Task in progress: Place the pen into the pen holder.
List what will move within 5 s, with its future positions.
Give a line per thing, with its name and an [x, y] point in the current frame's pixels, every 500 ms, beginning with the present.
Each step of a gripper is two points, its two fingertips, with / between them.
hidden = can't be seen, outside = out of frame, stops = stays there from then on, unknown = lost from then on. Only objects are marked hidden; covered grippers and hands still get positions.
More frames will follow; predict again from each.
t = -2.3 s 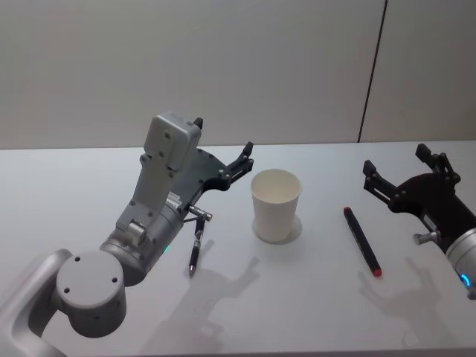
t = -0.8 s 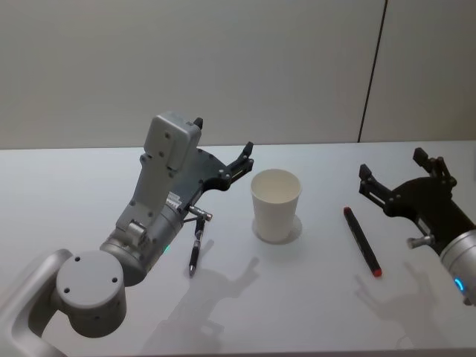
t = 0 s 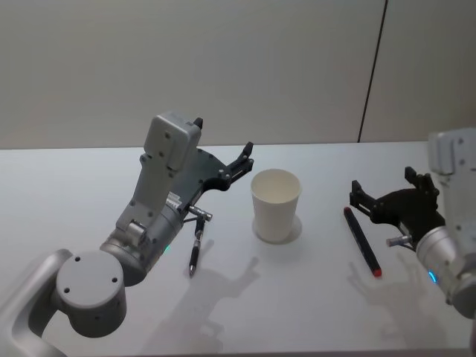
black marker with red ends: [362, 242] [362, 242] [362, 242] [362, 242] [362, 242] [362, 242] [362, 242] [361, 241] [356, 235] [351, 223] [346, 189]
robot's right gripper: [354, 185]/[404, 172] [342, 194]/[390, 182] [340, 204]/[386, 194] [339, 214]/[384, 206] [335, 221]/[377, 214] [333, 228]/[375, 221] [335, 231]/[373, 226] [343, 235]/[363, 233] [348, 237]/[356, 236] [343, 219]/[351, 218] [340, 190]/[348, 188]

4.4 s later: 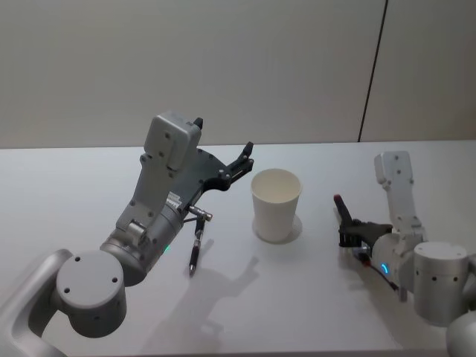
black marker with red ends: [352, 230] [347, 196] [339, 163] [320, 133] [299, 110] [281, 117] [266, 128] [262, 146] [264, 187] [264, 191] [263, 194]
robot's right gripper: [343, 224]/[351, 223] [341, 195]/[349, 193] [335, 164]/[343, 162] [321, 132]/[330, 130] [293, 116]/[302, 112] [275, 121]/[283, 117] [262, 135]/[269, 130] [256, 142]/[264, 138] [248, 148]/[270, 135] [242, 152]/[280, 131] [258, 141]/[299, 122]

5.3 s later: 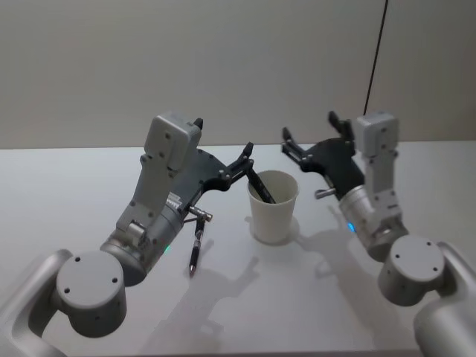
robot's left gripper: [197, 125]/[245, 150] [197, 125]/[245, 150] [197, 125]/[245, 150] [197, 126]/[245, 150] [186, 145]/[233, 163] [175, 171]/[222, 183] [172, 203]/[215, 210] [169, 223]/[212, 229] [169, 234]/[210, 240] [169, 244]/[209, 252] [172, 252]/[203, 257]
robot's right gripper: [284, 130]/[329, 115] [331, 126]/[381, 116] [362, 142]/[414, 134] [374, 149]/[427, 142] [378, 151]/[431, 145] stops

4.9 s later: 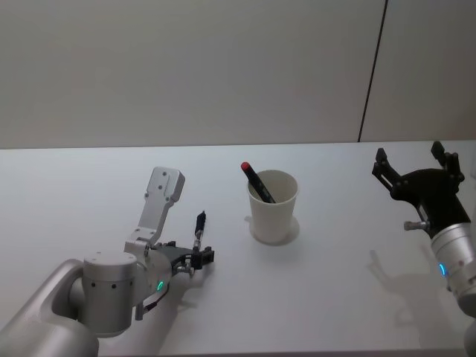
black and clear ballpoint pen: [197, 244] [199, 242] [197, 243] [197, 243] [193, 239] [184, 212] [175, 184] [173, 148] [193, 123] [219, 119] [236, 124]
robot's left gripper: [171, 251]/[205, 257] [176, 254]/[196, 257] [179, 257]/[193, 259] [184, 259]/[194, 260] [184, 257]/[191, 258] [177, 237]/[183, 238] [164, 200]/[171, 202] [160, 166]/[167, 168] [175, 144]/[183, 148] [202, 139]/[209, 143] [218, 142]/[224, 148]

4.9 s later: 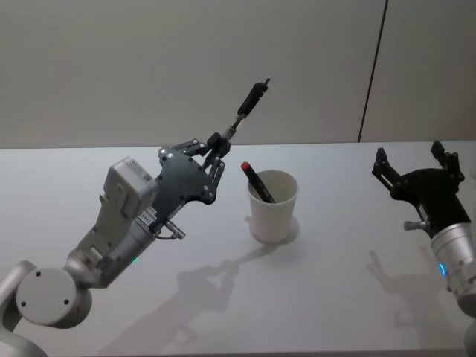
black and clear ballpoint pen: [237, 123] [233, 128] [229, 131] stops
robot's left gripper: [216, 141]/[223, 146] [213, 146]/[220, 152] [208, 146]/[215, 152] stops
robot's right gripper: [379, 152]/[432, 146] [379, 152]/[432, 146] [379, 152]/[432, 146] [379, 152]/[432, 145] [360, 154]/[412, 143] [323, 158]/[371, 141] [283, 154]/[326, 132] [256, 139]/[295, 119] [244, 129]/[279, 115] [237, 117]/[269, 110] [235, 108]/[263, 105]

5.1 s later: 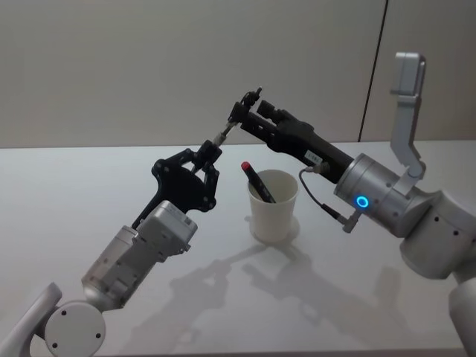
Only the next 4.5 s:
black and clear ballpoint pen: [228, 130] [228, 130] [225, 129] [227, 123] [229, 120] [235, 116] [255, 113] [287, 116] [310, 136] [307, 148]
robot's left gripper: [205, 145]/[212, 151] [205, 145]/[212, 151] [205, 145]/[212, 151] [202, 141]/[217, 153] [192, 132]/[228, 160] [187, 129]/[232, 164] stops
robot's right gripper: [234, 108]/[260, 105] [232, 108]/[244, 106] [235, 105]/[240, 104] [237, 97]/[242, 97] [239, 94]/[243, 94] [243, 91]/[248, 90] [260, 89]/[266, 88] [287, 93]/[294, 91] [308, 117]/[315, 115] [303, 132]/[310, 130]

